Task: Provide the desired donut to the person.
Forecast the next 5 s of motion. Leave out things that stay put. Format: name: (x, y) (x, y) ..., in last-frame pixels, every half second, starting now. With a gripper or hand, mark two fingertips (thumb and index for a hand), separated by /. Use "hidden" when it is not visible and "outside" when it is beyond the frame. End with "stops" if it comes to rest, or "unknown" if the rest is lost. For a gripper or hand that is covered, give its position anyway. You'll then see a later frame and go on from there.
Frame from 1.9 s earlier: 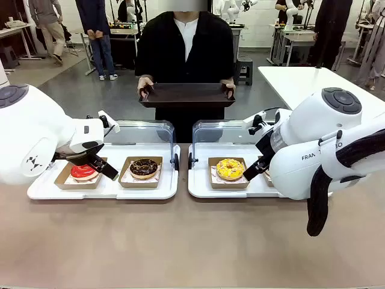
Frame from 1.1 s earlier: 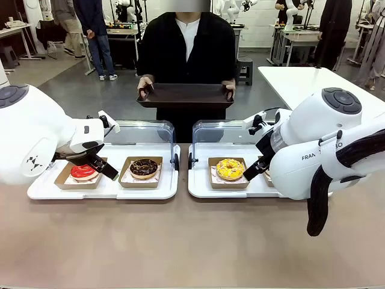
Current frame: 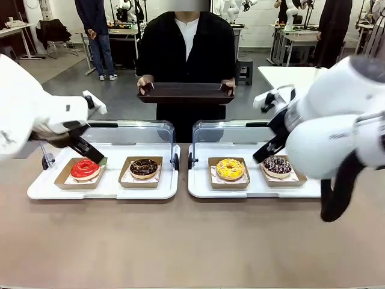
dark brown serving tray: (186, 93) (185, 92) (185, 93) (185, 93) (184, 93) (184, 93) (184, 93) (183, 92) (182, 93) (182, 92) (175, 91)
hand on the left: (145, 85)/(144, 94) (146, 85)/(143, 93) (146, 85)/(143, 94) (146, 86)/(143, 94) (147, 85)/(143, 94) (148, 85)/(143, 93) (148, 85)/(143, 94) (147, 82)/(142, 92) (148, 83)/(141, 94) (146, 82)/(140, 93) (142, 81)/(135, 93)
hand on the right: (226, 84)/(229, 95) (226, 83)/(229, 93) (226, 84)/(229, 95) (226, 84)/(229, 95) (226, 84)/(229, 95) (226, 85)/(229, 96) (226, 85)/(228, 96) (225, 85)/(228, 96) (226, 83)/(228, 91) (234, 72)/(229, 63) (219, 88)/(218, 107)
robot's left gripper: (106, 166)/(86, 153) (71, 141)/(51, 125) (67, 133)/(46, 117) (67, 131)/(46, 115) (47, 105)/(39, 92) (11, 99)/(23, 89) (2, 109)/(14, 101) (7, 110)/(16, 101) stops
robot's right gripper: (275, 151)/(253, 164) (315, 118)/(289, 134) (326, 115)/(298, 133) (322, 111)/(298, 128) (339, 75)/(339, 84) (358, 83)/(379, 90) (377, 93)/outside (374, 90)/outside stops

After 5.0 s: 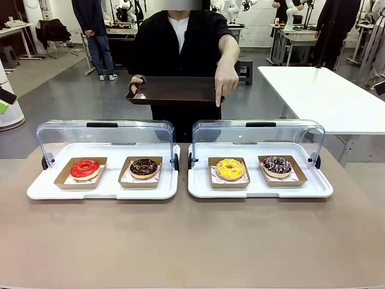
dark brown serving tray: (175, 91) (170, 88) (170, 90) (171, 92) (174, 92) (177, 91) (179, 90) stops
hand on the left: (142, 81)/(135, 93) (137, 78)/(129, 90) (136, 80)/(128, 92) (137, 81)/(130, 93) (142, 80)/(134, 92) (145, 79)/(137, 91) (147, 78)/(139, 90) stops
robot's right gripper: (377, 91)/outside (377, 91)/outside (377, 91)/outside (377, 91)/outside (323, 118)/(333, 125) (280, 146)/(286, 157) (261, 157)/(271, 174) (261, 158)/(272, 174) (261, 158)/(272, 175) (243, 164)/(252, 181) (232, 168)/(238, 185)

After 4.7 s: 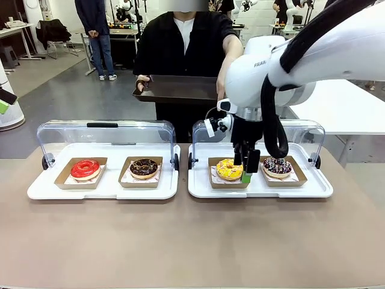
yellow donut in cardboard box: (229, 172) (229, 172) (229, 172) (229, 172) (229, 172) (228, 172) (228, 172) (228, 170) (228, 166) (228, 161) (227, 149)
hand on the right: (219, 94)/(220, 111) (218, 94)/(219, 111) (217, 94)/(218, 111) (217, 95)/(217, 112) (217, 95)/(217, 112) (216, 95)/(216, 112) (216, 95)/(216, 112) (216, 94)/(217, 110) (217, 90)/(219, 104) (218, 86)/(221, 99) (220, 84)/(223, 96)
robot's right gripper: (238, 166)/(246, 182) (226, 169)/(232, 186) (221, 168)/(226, 186) (221, 168)/(226, 186) (220, 175)/(224, 193) (218, 181)/(220, 190) (218, 185)/(219, 187) (219, 186)/(219, 186) (221, 188)/(221, 188) (219, 179)/(219, 179) (217, 160)/(217, 160)

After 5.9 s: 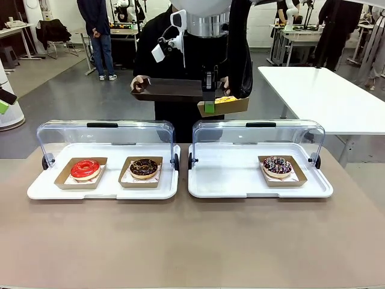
yellow donut in cardboard box: (223, 106) (223, 103) (223, 103) (223, 103) (223, 103) (219, 98) (214, 95) (213, 98) (212, 102) stops
dark brown serving tray: (180, 91) (180, 92) (181, 101) (183, 110) stops
hand on the left: (143, 82)/(138, 91) (144, 81)/(139, 92) (138, 89)/(132, 99) (132, 95)/(128, 106) (132, 98)/(128, 109) (132, 97)/(128, 108) (131, 96)/(128, 107) stops
hand on the right: (224, 85)/(227, 95) (226, 85)/(228, 96) (232, 92)/(234, 103) (238, 97)/(241, 110) (240, 96)/(242, 111) (239, 96)/(241, 111) (239, 92)/(241, 110) stops
robot's right gripper: (210, 111)/(210, 111) (209, 109)/(209, 109) (209, 109)/(209, 109) (209, 109)/(209, 109) (209, 109)/(209, 109) (205, 103)/(205, 103) (200, 97)/(200, 97) (201, 101)/(201, 102) (201, 109)/(201, 109) (200, 103)/(198, 114) (199, 101)/(198, 114)

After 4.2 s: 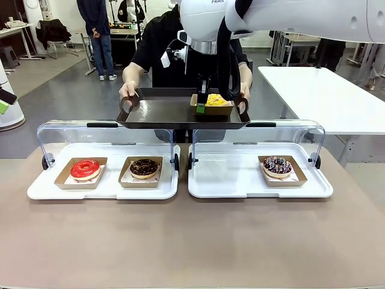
yellow donut in cardboard box: (212, 104) (211, 104) (211, 104) (210, 104) (208, 104) (206, 104) (206, 98) (207, 92) (207, 88) (210, 88) (211, 89)
dark brown serving tray: (183, 109) (183, 108) (183, 108) (183, 107) (181, 107) (178, 108) (180, 102) (183, 96) (185, 91) (189, 91) (190, 92)
hand on the left: (132, 95)/(128, 107) (132, 94)/(128, 106) (132, 94)/(128, 105) (132, 93)/(127, 105) (131, 94)/(126, 105) (128, 95)/(124, 105) (133, 90)/(130, 100) (139, 85)/(136, 95) (144, 81)/(141, 91) (147, 82)/(144, 92) (148, 82)/(145, 92)
hand on the right: (241, 93)/(242, 111) (241, 92)/(241, 110) (241, 92)/(241, 109) (240, 92)/(240, 109) (239, 92)/(238, 107) (232, 90)/(235, 107) (231, 86)/(234, 102) (231, 83)/(233, 96) (230, 80)/(233, 92) stops
robot's right gripper: (200, 106)/(199, 115) (199, 104)/(198, 113) (199, 99)/(198, 113) (203, 98)/(204, 111) (221, 83)/(226, 98) (242, 95)/(248, 112) (242, 95)/(248, 112) (242, 95)/(248, 112) (241, 94)/(247, 110) (275, 55)/(276, 65) (327, 60)/(339, 73)

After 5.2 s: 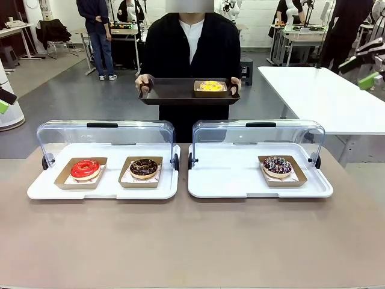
hand on the left: (147, 82)/(145, 92) (146, 81)/(144, 91) (146, 79)/(143, 91) (128, 63)/(119, 67) (110, 74)/(101, 84) (91, 85)/(84, 101) (87, 88)/(79, 105) (86, 89)/(79, 106) (85, 90)/(78, 106) (83, 90)/(76, 107) (82, 89)/(75, 106)
hand on the right: (232, 79)/(233, 92) (227, 79)/(232, 92) (227, 79)/(232, 91) (228, 77)/(233, 90) (228, 76)/(234, 88) (229, 75)/(235, 86) (228, 74)/(234, 86) (228, 74)/(234, 86) (228, 74)/(234, 86) (226, 75)/(233, 88) (224, 75)/(231, 88)
robot's left gripper: (6, 111)/(16, 102) (6, 111)/(16, 102) (6, 111)/(16, 102) (6, 111)/(16, 102) (6, 111)/(16, 102) (6, 111)/(16, 102) (6, 111)/(16, 102) (6, 111)/(16, 102) (6, 111)/(16, 102) (6, 110)/(15, 102) (9, 126)/(22, 111)
robot's right gripper: (340, 69)/(357, 83) (342, 91)/(359, 102) (342, 90)/(358, 102) (342, 90)/(358, 102) (340, 80)/(354, 92) (338, 83)/(350, 95) (341, 98)/(355, 110) stops

